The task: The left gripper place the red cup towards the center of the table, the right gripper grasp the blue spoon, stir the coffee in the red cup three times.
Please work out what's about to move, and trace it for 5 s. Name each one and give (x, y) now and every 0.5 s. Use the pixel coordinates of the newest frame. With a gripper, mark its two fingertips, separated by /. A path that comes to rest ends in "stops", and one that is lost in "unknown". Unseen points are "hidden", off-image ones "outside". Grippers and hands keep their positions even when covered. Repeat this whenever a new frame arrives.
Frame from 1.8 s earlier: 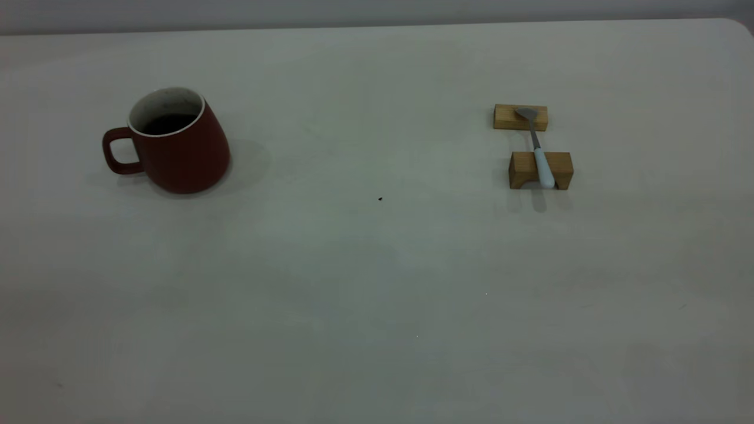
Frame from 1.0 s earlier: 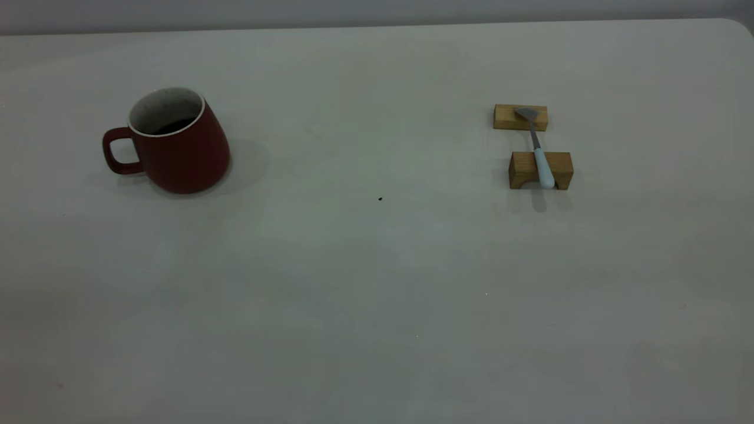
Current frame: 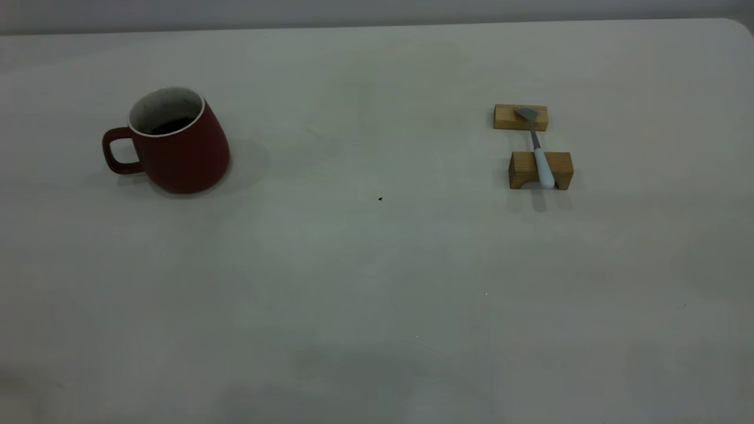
red cup of coffee: (173, 140) (173, 140) (173, 140) (173, 140) (173, 140) (206, 139) (250, 137) (291, 151) (322, 161) stops
robot's left gripper: outside outside outside/(2, 96) (63, 99)/(73, 135) (113, 112)/(116, 146) (127, 130)/(127, 143) (201, 118)/(200, 132) (246, 125)/(244, 139) (275, 146)/(273, 160) (261, 111)/(259, 154) outside

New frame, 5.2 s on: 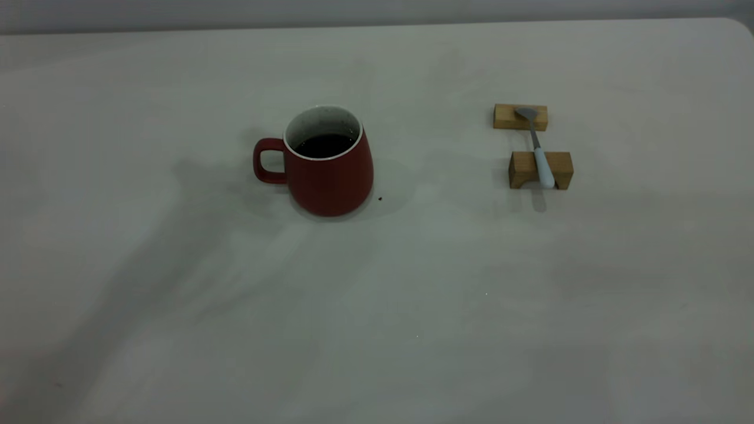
robot's right gripper: outside outside outside outside outside outside outside outside outside (672, 89)/(744, 86) (566, 169)/(622, 161)

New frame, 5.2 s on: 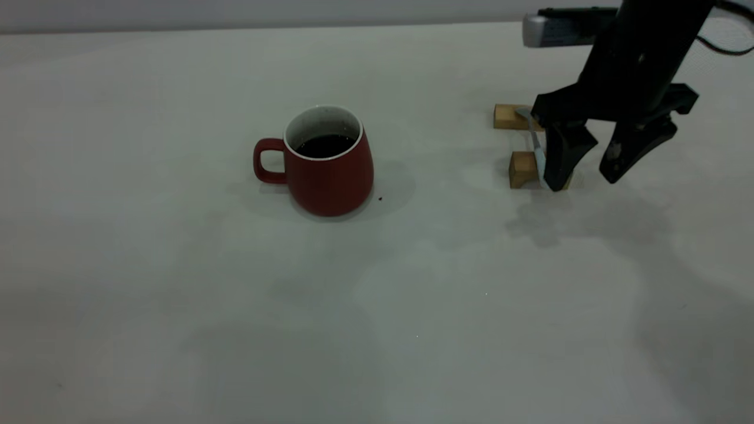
blue-handled spoon: (537, 148) (537, 148) (539, 148) (507, 108) (442, 32) hidden (272, 31) (308, 99) (319, 111) (327, 115) (316, 124)
robot's right gripper: (554, 183)/(607, 174) (526, 184)/(574, 174) (529, 195)/(566, 186) (544, 179)/(554, 176) (409, 37)/(420, 47) outside outside (277, 41)/(274, 48) (312, 52)/(310, 57) (298, 58)/(297, 67) (299, 73)/(296, 79)

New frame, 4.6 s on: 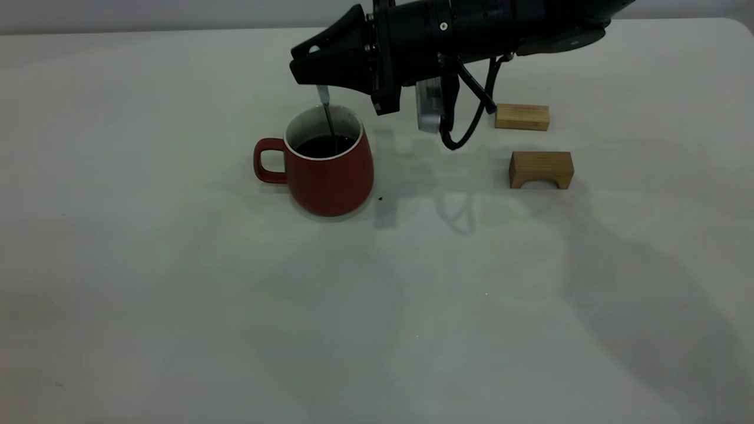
blue-handled spoon: (329, 118) (313, 126) (326, 128) (334, 129) (320, 139) (314, 149) (323, 153) (331, 157) (338, 157) stops
robot's right gripper: (300, 61)/(299, 70) (287, 71)/(285, 79) (320, 70)/(320, 79) (290, 75)/(289, 85) (299, 93)/(298, 100) (294, 90)/(295, 101) (299, 95)/(300, 106) (297, 88)/(304, 125) outside/(373, 17) outside outside

